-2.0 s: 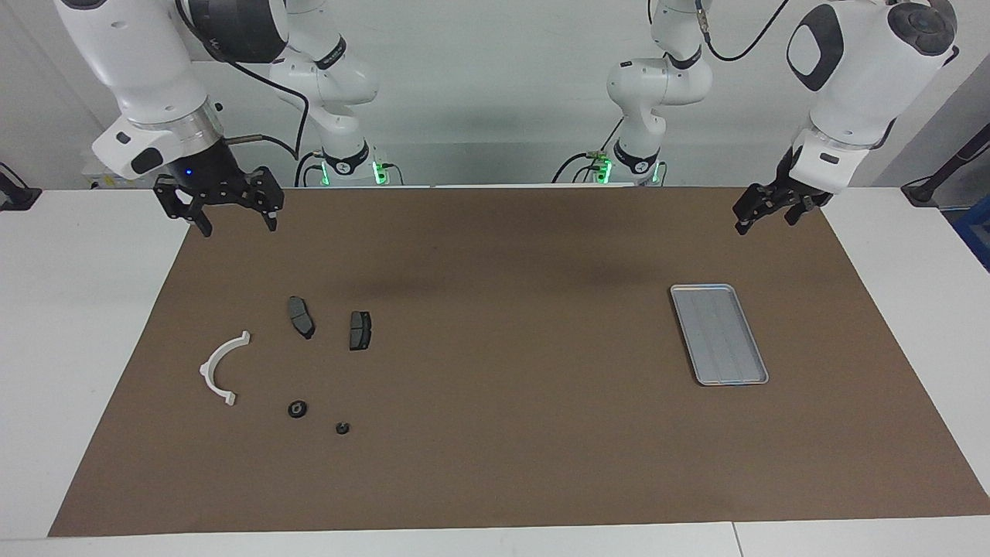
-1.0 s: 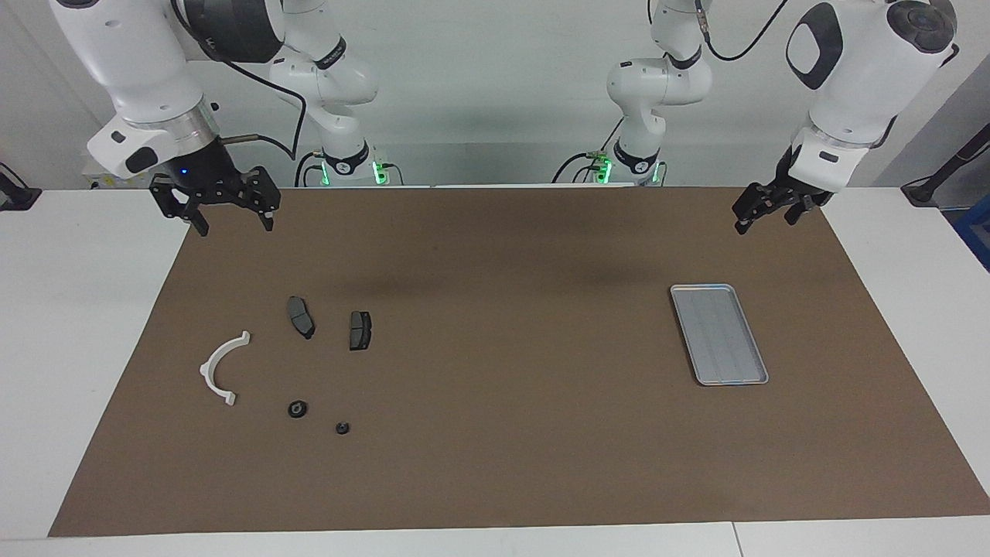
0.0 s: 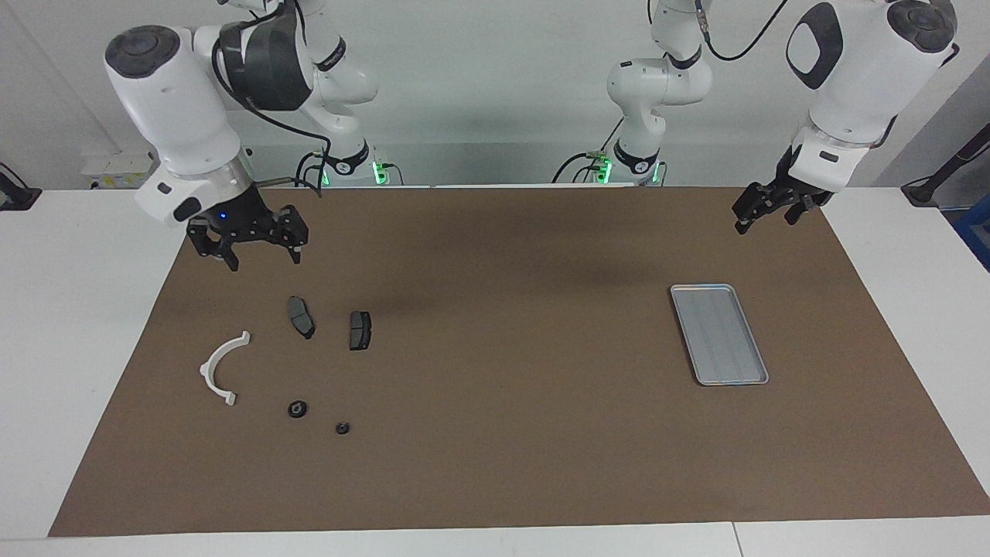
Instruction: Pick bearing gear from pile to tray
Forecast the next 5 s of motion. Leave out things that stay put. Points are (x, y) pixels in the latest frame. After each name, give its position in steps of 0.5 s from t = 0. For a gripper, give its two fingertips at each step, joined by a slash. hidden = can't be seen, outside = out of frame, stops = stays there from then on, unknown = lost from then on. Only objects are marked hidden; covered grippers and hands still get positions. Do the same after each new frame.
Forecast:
small black bearing gear: (342, 427) (342, 427) (342, 427) (342, 427) (342, 427) (342, 427) (342, 427) (343, 413) (369, 320) (508, 248) (554, 270)
robot's left gripper: (743, 229)/(789, 220) (739, 229)/(785, 220) (743, 229)/(789, 219) (753, 228)/(798, 218) (756, 228)/(801, 217) stops
robot's right gripper: (238, 266)/(295, 260) (280, 342)/(331, 336) (303, 400)/(351, 394) (315, 423)/(363, 417) (320, 431)/(364, 427) (324, 429)/(358, 426) (337, 428)/(349, 427) (334, 420)/(346, 420) (360, 315)/(374, 314) (504, 242)/(516, 245) (544, 271)/(555, 274)

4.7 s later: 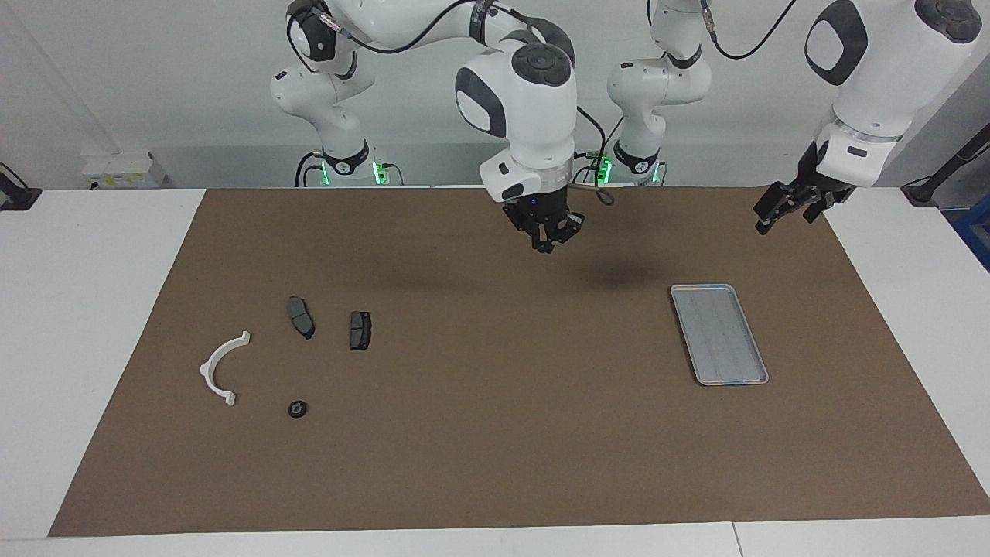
small black bearing gear: (546, 249) (561, 290) (563, 312) (563, 322) stops
robot's left gripper: (764, 230)/(808, 218) (763, 230)/(807, 219) (761, 230)/(804, 218) (760, 229)/(803, 217) (760, 229)/(803, 218) (702, 255)/(744, 244) (579, 309)/(616, 293) (550, 331)/(583, 314) stops
robot's right gripper: (536, 246)/(548, 250) (554, 289)/(564, 292) (560, 317)/(569, 321) (559, 322)/(569, 326) (526, 311)/(563, 328) (444, 309)/(495, 313) (308, 358)/(363, 347) (283, 388)/(334, 379) (271, 402)/(320, 397) stops

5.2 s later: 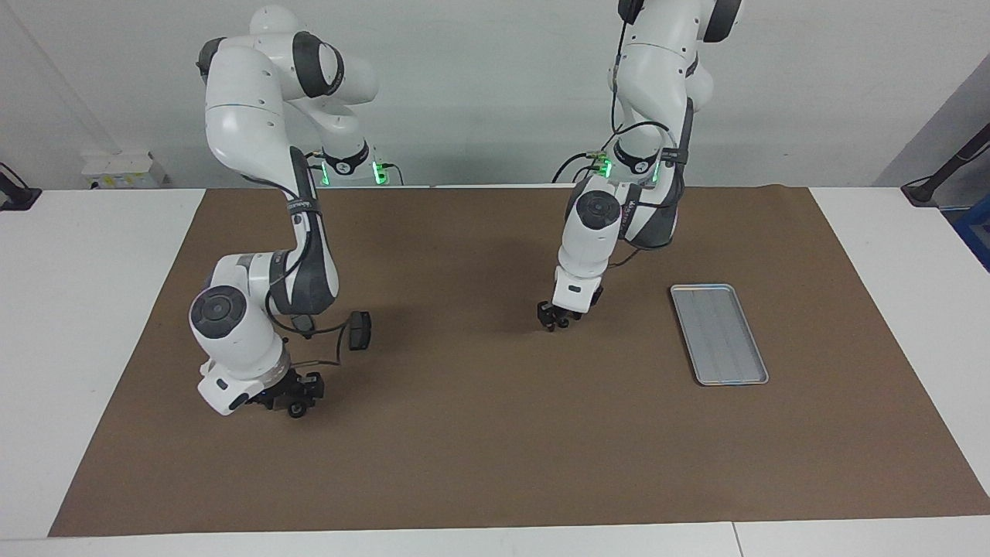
small black bearing gear: (563, 322) (586, 318) (650, 302) (711, 303) stops
larger black bearing gear: (297, 408) (294, 409) (288, 411) (288, 391) (381, 295) (502, 258) (537, 289) (549, 316) stops
robot's left gripper: (550, 330)/(575, 319) (562, 327)/(570, 322) (645, 306)/(655, 302) (716, 305)/(725, 304) (709, 308)/(718, 306) (707, 308)/(717, 306) (706, 309)/(715, 307) (703, 310)/(716, 308) (702, 308)/(741, 303) (685, 312)/(723, 303) (590, 309)/(625, 294)
robot's right gripper: (271, 405)/(311, 402) (272, 406)/(306, 404) (281, 407)/(298, 406) (280, 390)/(298, 389) (370, 288)/(389, 288) (502, 249)/(518, 254) (535, 283)/(549, 289) (547, 313)/(560, 320) (547, 315)/(561, 322) (513, 330)/(550, 349) (434, 349)/(478, 360)

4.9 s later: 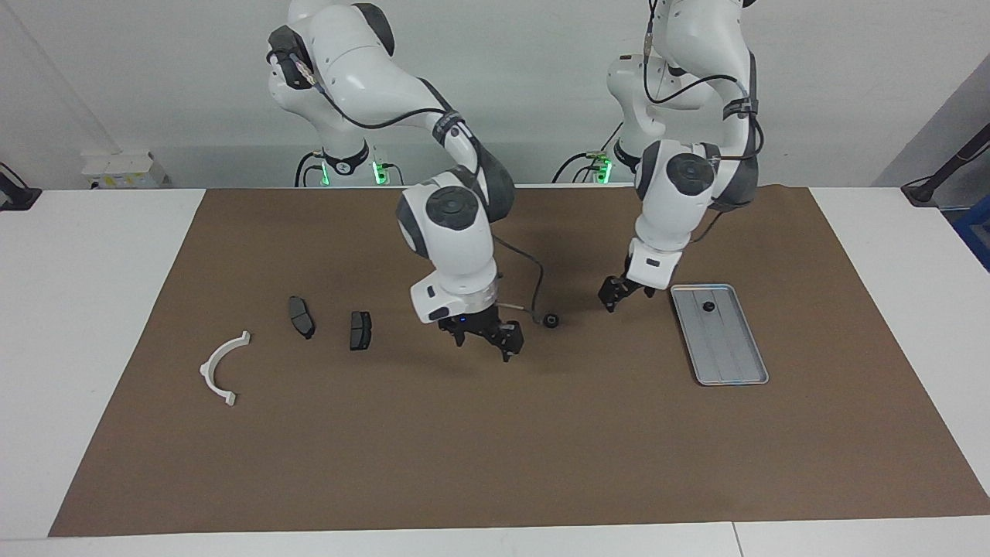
larger black bearing gear: (551, 320) (551, 320) (551, 320) (551, 320) (553, 319) (631, 317) (709, 325) (727, 338) (723, 340) stops
robot's left gripper: (612, 310)/(647, 296) (529, 316)/(562, 300) (535, 327)/(565, 311) (537, 327)/(563, 314) (548, 323)/(560, 316) (622, 321)/(635, 314) (711, 327)/(725, 323) (721, 339)/(734, 335) (718, 343)/(731, 339) (714, 343)/(728, 339) (708, 345)/(733, 338)
robot's right gripper: (462, 344)/(504, 358) (311, 355)/(363, 353) (244, 299)/(301, 292) (210, 237)/(271, 231) (195, 211)/(258, 205) (206, 224)/(266, 218) stops

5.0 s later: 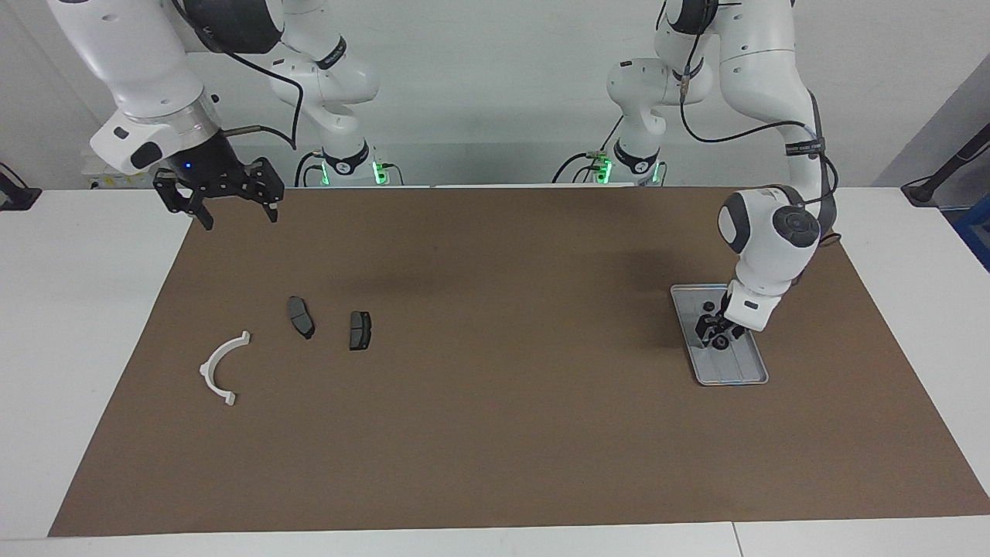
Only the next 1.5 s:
robot's left gripper: (707, 344)/(735, 336) (739, 300)/(780, 288) (755, 243)/(797, 231) (755, 239)/(798, 227)

